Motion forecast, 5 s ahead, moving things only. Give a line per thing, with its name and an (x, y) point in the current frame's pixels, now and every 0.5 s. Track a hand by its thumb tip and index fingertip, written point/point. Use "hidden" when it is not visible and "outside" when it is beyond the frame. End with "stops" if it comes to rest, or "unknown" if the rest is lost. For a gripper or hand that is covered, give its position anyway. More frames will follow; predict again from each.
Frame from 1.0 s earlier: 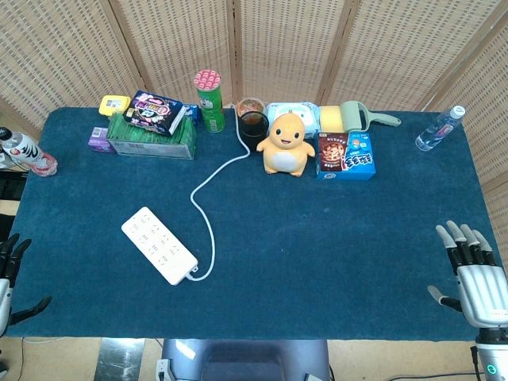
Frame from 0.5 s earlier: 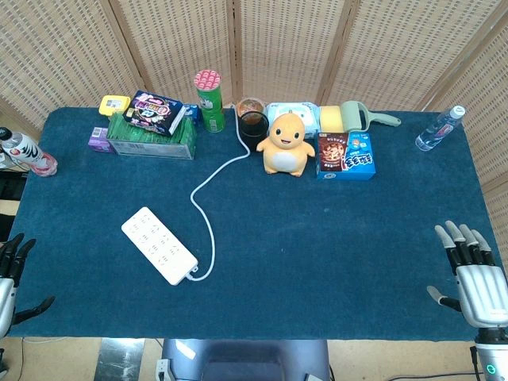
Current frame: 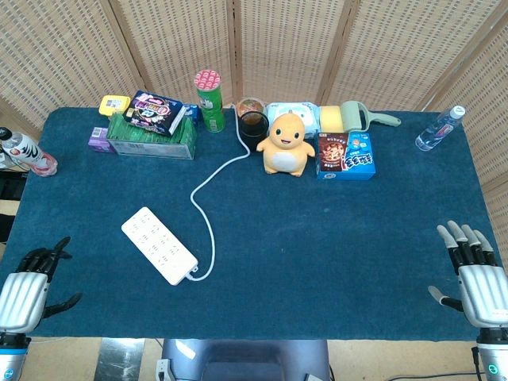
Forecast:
left hand: (81, 294)/(69, 237) (128, 295)/(132, 248) (156, 311)/(169, 264) (167, 311)/(179, 268) (167, 304)/(179, 268) (167, 299)/(176, 264) (165, 300)/(174, 264) (168, 298)/(176, 264) (162, 294)/(171, 258) (128, 288)/(129, 238) (84, 288)/(70, 231)

